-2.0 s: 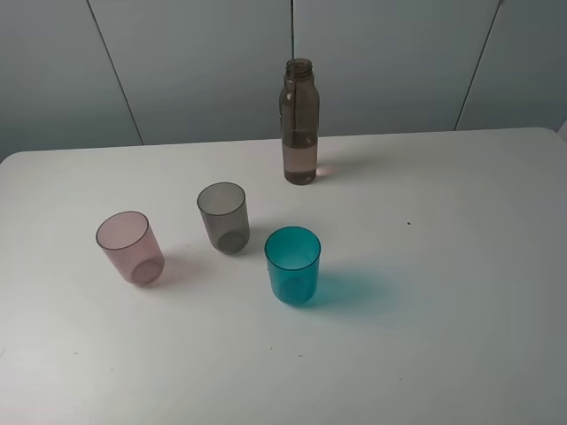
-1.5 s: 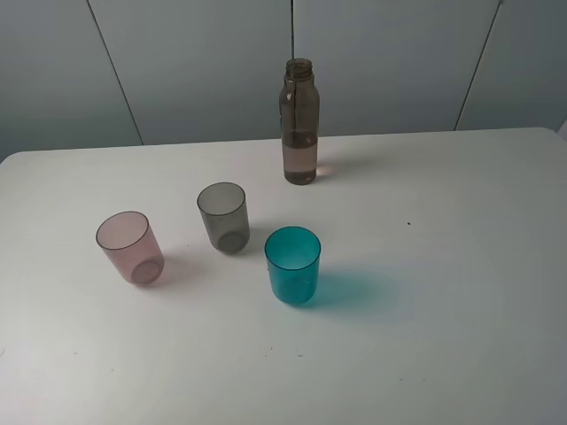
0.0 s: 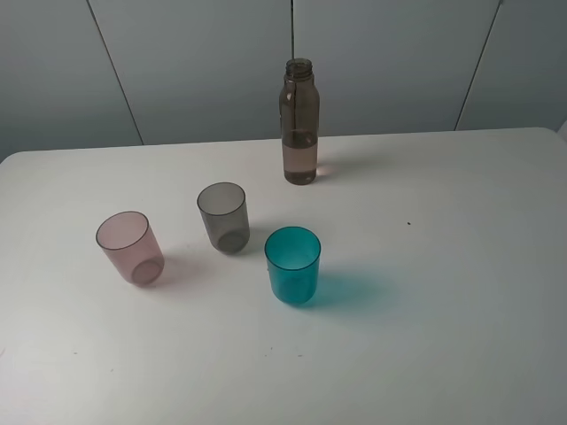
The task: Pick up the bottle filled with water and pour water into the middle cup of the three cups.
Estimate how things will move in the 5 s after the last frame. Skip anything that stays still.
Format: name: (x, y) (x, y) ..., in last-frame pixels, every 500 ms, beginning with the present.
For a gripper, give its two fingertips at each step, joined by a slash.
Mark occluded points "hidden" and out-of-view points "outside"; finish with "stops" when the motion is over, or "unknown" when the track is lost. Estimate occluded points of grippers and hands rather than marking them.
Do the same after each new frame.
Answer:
black robot gripper: outside outside outside outside (406, 104)/(416, 100) (338, 159)/(351, 151) (303, 158)/(324, 150) (285, 154)/(308, 146) (277, 152)/(302, 144) (271, 149)/(297, 142) (268, 147)/(294, 140)

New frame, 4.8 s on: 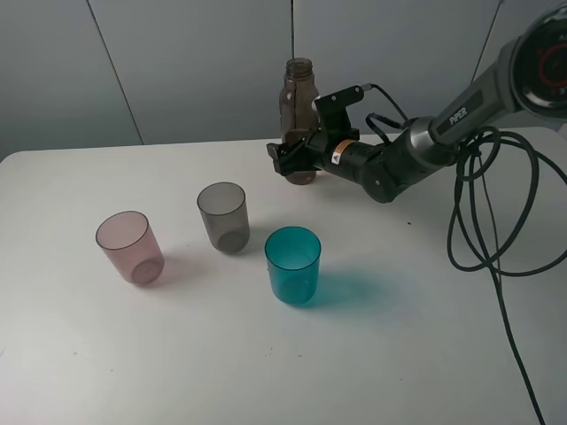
brown translucent bottle: (299, 123) (299, 123) (299, 123) (299, 123) (296, 122) (291, 123) (294, 107) (309, 99) (320, 111) (302, 123) (294, 132)
black robot gripper: (268, 148)/(294, 141) (268, 145)/(294, 138) (266, 143)/(293, 136) (263, 142)/(290, 135) (267, 140)/(285, 134) (267, 141)/(283, 134) (271, 129)/(288, 120) (286, 124)/(303, 113) (300, 135)/(317, 120) (294, 146)/(308, 117) (298, 153)/(305, 111)

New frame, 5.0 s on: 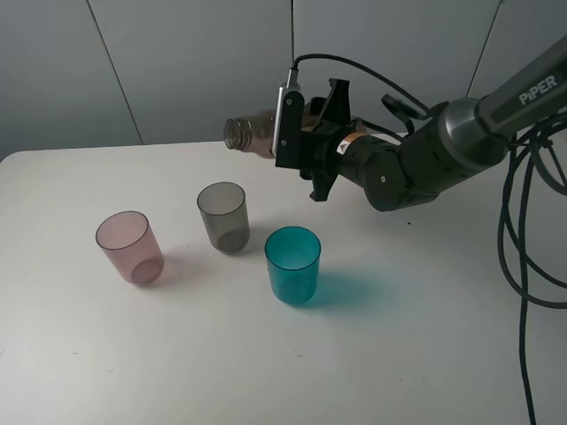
black robot gripper: (299, 153)/(305, 111) (303, 153)/(302, 110) (304, 154)/(299, 111) (301, 151)/(297, 108) (300, 148)/(294, 105) (300, 146)/(290, 104) (298, 141)/(286, 100) (300, 139)/(283, 98) (302, 137)/(280, 97) (303, 135)/(278, 96) (304, 133)/(277, 95)

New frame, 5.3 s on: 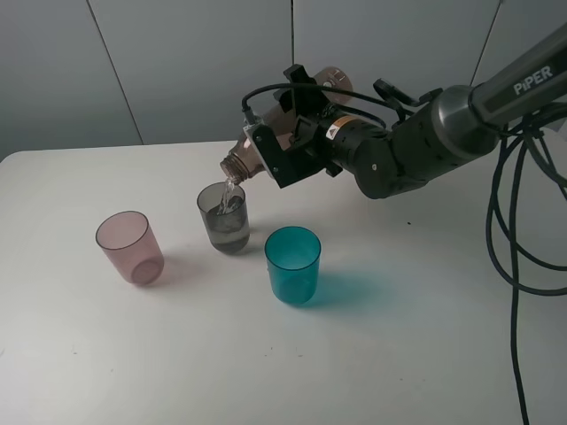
brown translucent bottle: (287, 123) (283, 114) (280, 104) (275, 104) (278, 99) (296, 83) (378, 90) (393, 117) (392, 132) stops
black robot gripper: (305, 132)/(276, 95) (301, 120)/(270, 85) (298, 109)/(264, 74) (292, 108)/(259, 74) (288, 110)/(272, 79) (286, 111)/(309, 89) (346, 112)/(372, 109) (360, 134)/(384, 130) (357, 147)/(386, 140) (357, 153)/(395, 143) (394, 154)/(424, 146)

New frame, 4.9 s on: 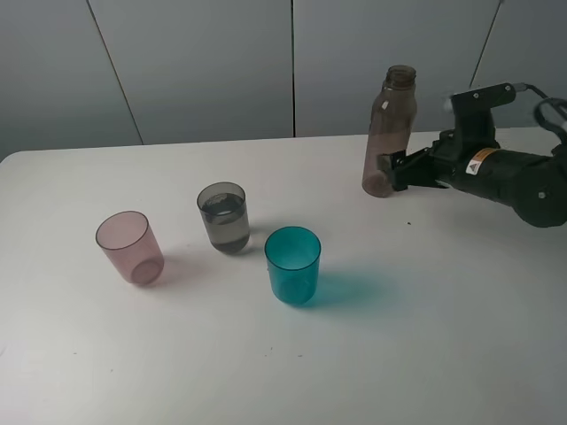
black robot gripper: (378, 162)/(410, 153) (479, 110)/(498, 107) outside outside outside outside outside outside outside outside outside

